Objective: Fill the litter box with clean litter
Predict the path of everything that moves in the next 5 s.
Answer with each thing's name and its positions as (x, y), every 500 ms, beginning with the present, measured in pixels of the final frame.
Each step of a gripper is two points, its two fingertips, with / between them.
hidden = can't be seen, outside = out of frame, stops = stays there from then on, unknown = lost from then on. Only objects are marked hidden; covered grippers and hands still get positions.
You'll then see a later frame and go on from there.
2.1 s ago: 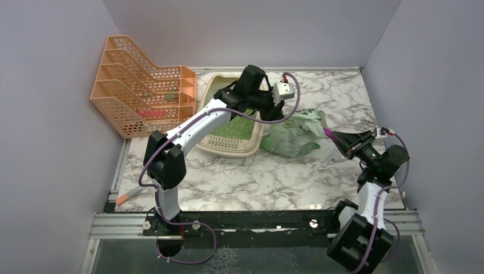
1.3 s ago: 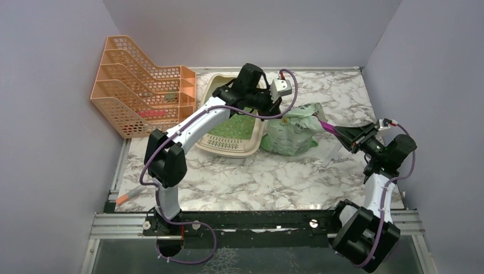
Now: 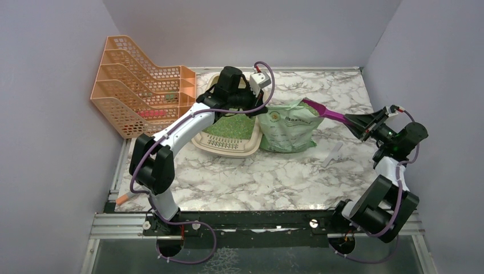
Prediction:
magenta plastic scoop: (327, 113) (327, 113) (325, 115) (323, 117) (325, 115) (329, 112) (333, 109) (336, 104) (336, 100) (334, 98) (312, 89)
robot's left gripper: (265, 108)/(265, 108) (265, 108)/(265, 108) (265, 107)/(265, 107) (264, 107)/(264, 107) (264, 107)/(264, 107) (266, 106)/(266, 106) (269, 104)/(269, 104) (266, 103)/(266, 103) (265, 101)/(267, 104) (259, 91)/(267, 101) (226, 79)/(242, 88)
robot's right gripper: (346, 115)/(344, 118) (347, 114)/(345, 118) (346, 117)/(343, 121) (342, 123)/(340, 126) (346, 118)/(343, 121) (349, 115)/(347, 119) (355, 111)/(352, 115) (364, 104)/(362, 108) (362, 105)/(360, 109) (360, 101)/(357, 106) (342, 94)/(340, 98)

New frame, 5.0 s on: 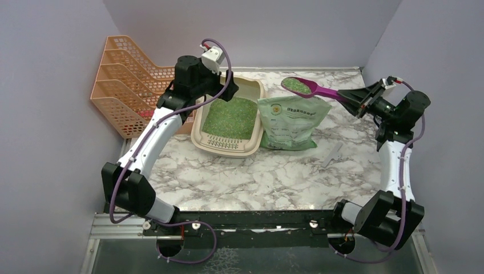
magenta plastic scoop: (312, 89) (279, 82) (255, 87) (247, 87) (243, 84) (238, 90) (241, 97) (253, 102) (255, 105) (270, 92) (314, 77)
robot's left gripper: (220, 78)/(238, 87) (190, 82)/(214, 85) (173, 81)/(200, 82) (172, 82)/(199, 83) (173, 82)/(199, 83) (173, 82)/(199, 84) (174, 82)/(201, 84) (177, 82)/(203, 84) (179, 83)/(205, 85) (183, 83)/(208, 86) (235, 85)/(252, 96)
robot's right gripper: (338, 91)/(336, 96) (303, 79)/(303, 83) (265, 82)/(267, 86) (261, 84)/(263, 88) (258, 74)/(260, 78) (248, 88)/(251, 92) (254, 91)/(257, 93) (264, 98)/(268, 100) (268, 93)/(273, 94) (266, 96)/(271, 96) (326, 79)/(333, 80)

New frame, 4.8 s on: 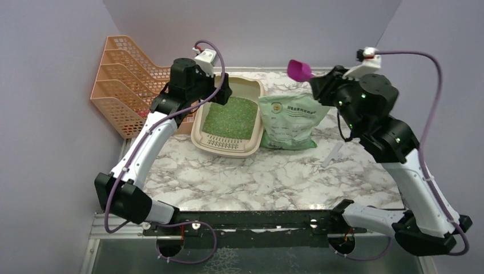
magenta plastic scoop: (304, 74) (330, 82) (347, 85) (353, 85) (351, 86) (334, 94) (317, 103) (326, 96) (336, 89) (343, 88) (360, 84)
green litter bag: (292, 123) (292, 123) (292, 123) (290, 133) (276, 159) (251, 162) (226, 165) stops
beige litter box: (229, 116) (229, 116) (229, 116) (229, 116) (229, 116) (229, 116) (229, 116) (229, 116) (229, 116) (229, 116) (241, 115)
robot's left gripper: (209, 83)/(231, 91) (262, 88)/(276, 104) (278, 87)/(287, 105) (290, 117)/(290, 117) (263, 152)/(263, 152) (233, 153)/(233, 153) (215, 144)/(223, 151) (217, 113)/(240, 127) (246, 95)/(269, 101) (251, 116)/(271, 119) (267, 124)/(286, 127)
robot's right gripper: (310, 78)/(317, 79) (334, 82)/(341, 84) (353, 82)/(359, 85) (359, 82)/(366, 85) (356, 83)/(362, 86) (333, 92)/(338, 93) (326, 100)/(331, 102) (329, 96)/(334, 98) (342, 87)/(348, 89) (350, 89)/(356, 91) (368, 82)/(375, 84)

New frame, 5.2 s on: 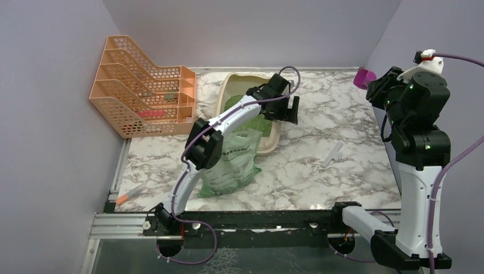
magenta plastic scoop: (368, 81) (377, 82) (382, 81) (366, 77) (317, 87) (280, 106) (268, 120) (270, 129) (256, 139) (245, 147) (246, 145)
beige litter box: (247, 114) (281, 119) (299, 126) stops
robot's left gripper: (279, 121)/(296, 123) (310, 130)/(326, 132) (325, 141)/(342, 144) (318, 107)/(338, 121) (210, 102)/(233, 112) (201, 131)/(223, 139) (214, 147)/(224, 152) (216, 154)/(222, 158) (215, 160)/(219, 163) (211, 160)/(217, 164) (213, 165)/(214, 165)
robot's right gripper: (373, 82)/(381, 85) (380, 84)/(388, 87) (383, 85)/(391, 88) (387, 78)/(394, 81) (320, 88)/(324, 88) (304, 96)/(306, 96) (286, 105)/(288, 106) (288, 118)/(291, 118) (257, 131)/(261, 131) (245, 140)/(251, 138) (240, 141)/(245, 139)

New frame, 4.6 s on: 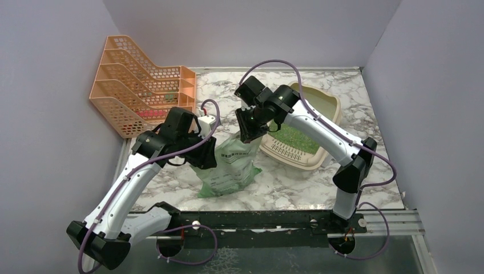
magenta plastic scoop: (243, 148) (247, 143) (246, 145) (242, 150) (240, 151) (245, 145) (249, 142) (256, 139) (267, 137) (272, 138) (273, 137)
green litter bag: (227, 167) (228, 167) (228, 167) (227, 168) (225, 170) (228, 159) (230, 154) (230, 157) stops
robot's left gripper: (211, 161)/(217, 165) (214, 165)/(214, 165) (215, 167)/(215, 167) (215, 167)/(215, 167) (215, 164)/(215, 164) (219, 145)/(219, 145) (220, 148)/(220, 148) (224, 143)/(228, 147) (226, 147)/(226, 147) (226, 147)/(229, 150) (227, 151)/(227, 151)
robot's right gripper: (243, 142)/(249, 140) (242, 135)/(248, 132) (242, 149)/(247, 147) (248, 138)/(253, 136) (241, 149)/(245, 147) (246, 141)/(248, 142) (259, 139)/(260, 142) (268, 134)/(268, 137) (284, 131)/(284, 134) (291, 132)/(290, 136) (293, 129)/(293, 132)

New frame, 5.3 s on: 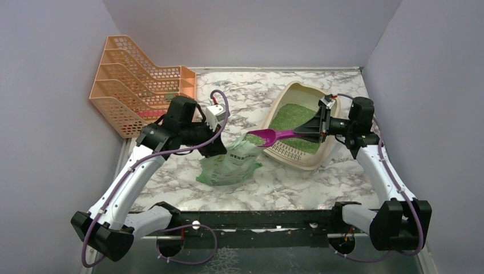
magenta plastic scoop: (274, 136) (272, 139) (273, 142) (275, 141) (277, 137) (278, 134) (279, 132) (286, 127) (295, 121) (304, 114) (316, 116)
green litter bag: (229, 161) (230, 162) (231, 162) (234, 162) (236, 160) (236, 159) (237, 158) (237, 156) (238, 154) stops
robot's left gripper: (227, 151)/(227, 151) (227, 150)/(227, 150) (227, 150)/(227, 150) (228, 148)/(228, 148) (228, 146)/(228, 146) (224, 137)/(227, 141) (224, 143)/(231, 152) (226, 147)/(227, 147) (224, 144)/(229, 150) (221, 134)/(231, 145) (220, 132)/(231, 145)
robot's right gripper: (295, 130)/(294, 133) (288, 136)/(287, 140) (292, 138)/(291, 141) (296, 135)/(295, 139) (297, 133)/(297, 136) (298, 130)/(298, 133) (299, 129)/(299, 133) (305, 127)/(305, 130) (314, 123)/(313, 127) (326, 117)/(325, 120) (336, 120)/(334, 124)

